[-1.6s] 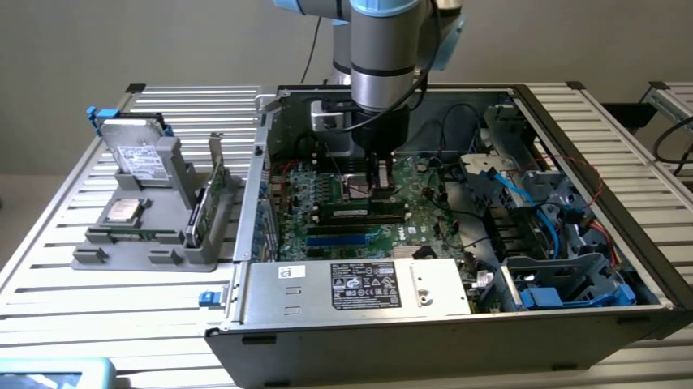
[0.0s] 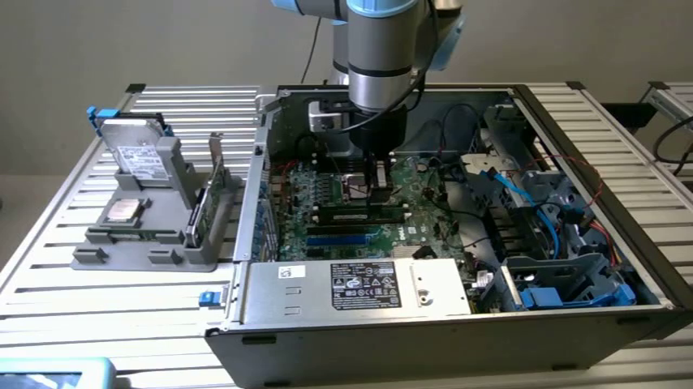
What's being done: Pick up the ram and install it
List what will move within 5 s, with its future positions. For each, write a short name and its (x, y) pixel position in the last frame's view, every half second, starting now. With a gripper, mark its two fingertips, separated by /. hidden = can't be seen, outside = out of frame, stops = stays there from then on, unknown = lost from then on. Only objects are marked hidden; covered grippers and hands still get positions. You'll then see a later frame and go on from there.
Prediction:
gripper: (373, 206)/(374, 213) (373, 205)/(374, 212) (377, 202)/(378, 210) (380, 200)/(382, 208) (383, 200)/(385, 207) stops

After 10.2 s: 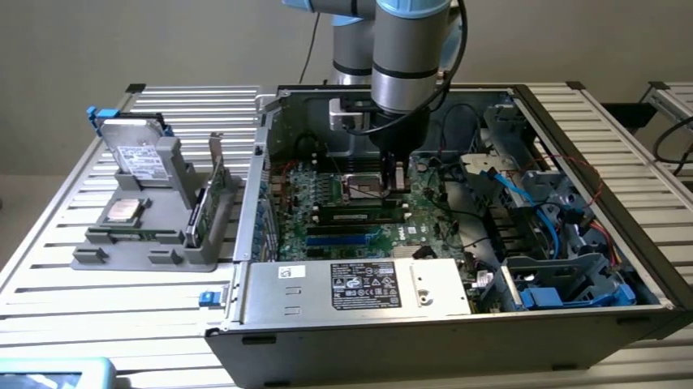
gripper: (388, 207)/(388, 207) (388, 207)/(388, 208) (388, 208)/(388, 208) (388, 208)/(388, 208) (388, 209)/(388, 209) (388, 209)/(388, 209) (388, 209)/(388, 210) (387, 206)/(387, 206) (376, 205)/(376, 205) (362, 205)/(362, 206) (353, 206)/(353, 206)

